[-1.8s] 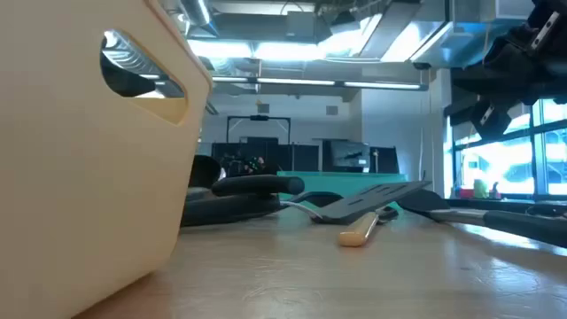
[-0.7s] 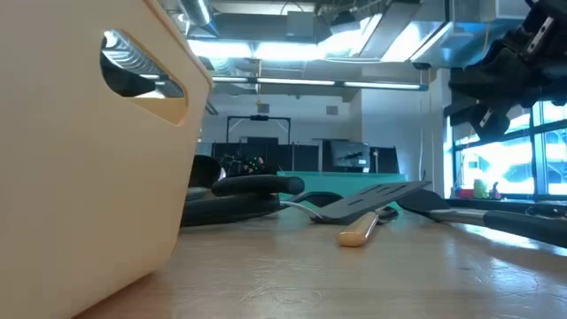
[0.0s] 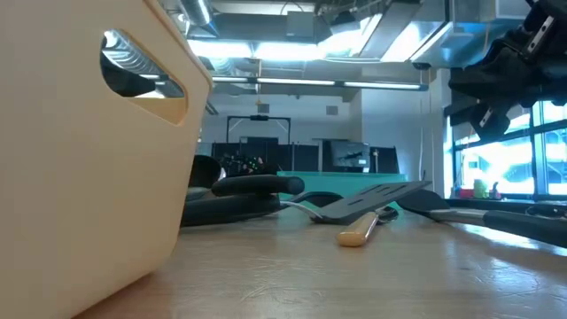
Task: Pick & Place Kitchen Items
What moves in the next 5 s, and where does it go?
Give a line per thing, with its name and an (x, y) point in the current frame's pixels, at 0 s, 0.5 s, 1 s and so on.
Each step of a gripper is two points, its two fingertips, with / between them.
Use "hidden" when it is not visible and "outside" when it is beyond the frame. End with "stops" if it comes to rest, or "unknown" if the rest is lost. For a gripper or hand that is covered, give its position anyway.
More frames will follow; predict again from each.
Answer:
left gripper: (155, 84)/(155, 89) (157, 83)/(157, 88) (154, 80)/(154, 84) (130, 66)/(130, 71) (120, 50)/(120, 54) (130, 34)/(130, 41) (146, 23)/(138, 35) (158, 18)/(142, 31) (166, 24)/(142, 35) (173, 50)/(140, 59) (173, 90)/(138, 99)
right gripper: (449, 78)/(449, 85) (447, 72)/(447, 78) (445, 63)/(446, 67) (447, 38)/(448, 42) (448, 25)/(449, 28) (447, 28)/(447, 31) (446, 31)/(447, 34) (445, 32)/(446, 35) (444, 33)/(445, 36) (443, 35)/(444, 39) (442, 38)/(443, 42)

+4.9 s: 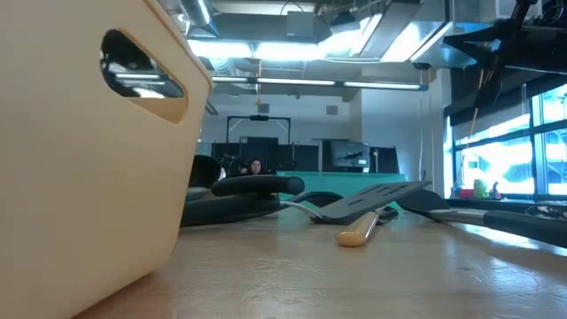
black ladle: (197, 173) (197, 173) (197, 173) (197, 173) (196, 172) (193, 156) (204, 84) (221, 18) hidden hidden hidden
left gripper: (173, 89)/(137, 97) (175, 98)/(139, 105) (176, 107)/(141, 112) (179, 139)/(144, 144) (178, 180)/(148, 184) (165, 177)/(156, 179) (168, 111)/(159, 113) (182, 40)/(173, 43) outside outside outside
right gripper: (442, 38)/(443, 42) (442, 39)/(443, 42) (441, 40)/(442, 43) (441, 40)/(442, 43) (441, 40)/(442, 44) (441, 41)/(442, 44) (440, 42)/(441, 45) (446, 30)/(447, 34) (483, 0)/(485, 3) outside outside

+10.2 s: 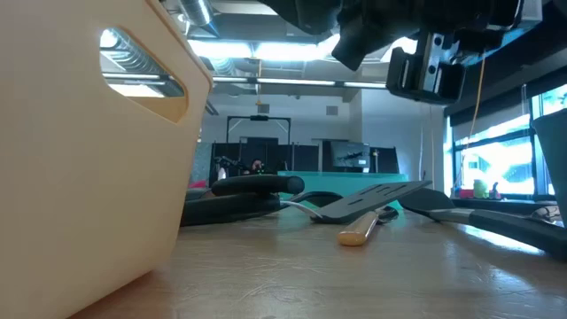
black ladle: hidden (542, 5) hidden hidden hidden hidden hidden hidden (505, 4) (483, 41) (473, 70)

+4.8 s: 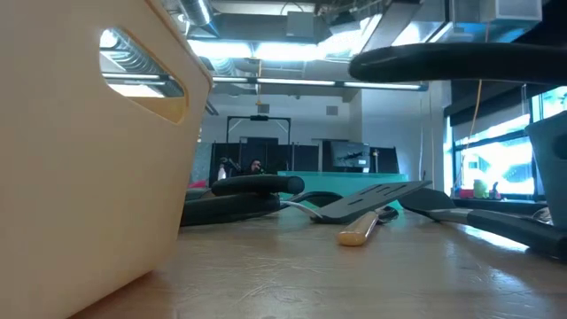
black ladle: (470, 63) (479, 81) (483, 82) (484, 72) (485, 62) stops
gray plastic bin: (551, 165) (555, 158) (558, 156) stops
right gripper: outside outside outside outside outside outside outside outside (469, 14)/(474, 3) (459, 3)/(462, 1) (457, 9)/(461, 7)

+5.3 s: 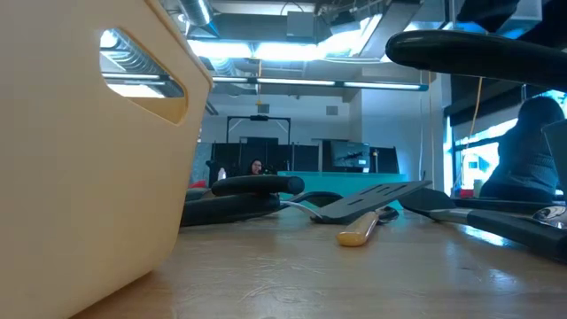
beige plastic basket: (87, 152) (87, 152) (87, 152) (124, 153) (132, 154) stops
left gripper: outside outside (146, 142)/(120, 137) (199, 142)/(173, 137) outside outside outside outside outside outside outside
right gripper: (456, 19)/(459, 16) (450, 25)/(453, 21) (452, 24)/(455, 21) (452, 23)/(454, 19) (451, 18)/(454, 14) (450, 19)/(453, 16) (430, 22)/(434, 7) (402, 36)/(402, 20) (378, 50)/(374, 36) (377, 53)/(373, 39) (376, 55)/(371, 42)

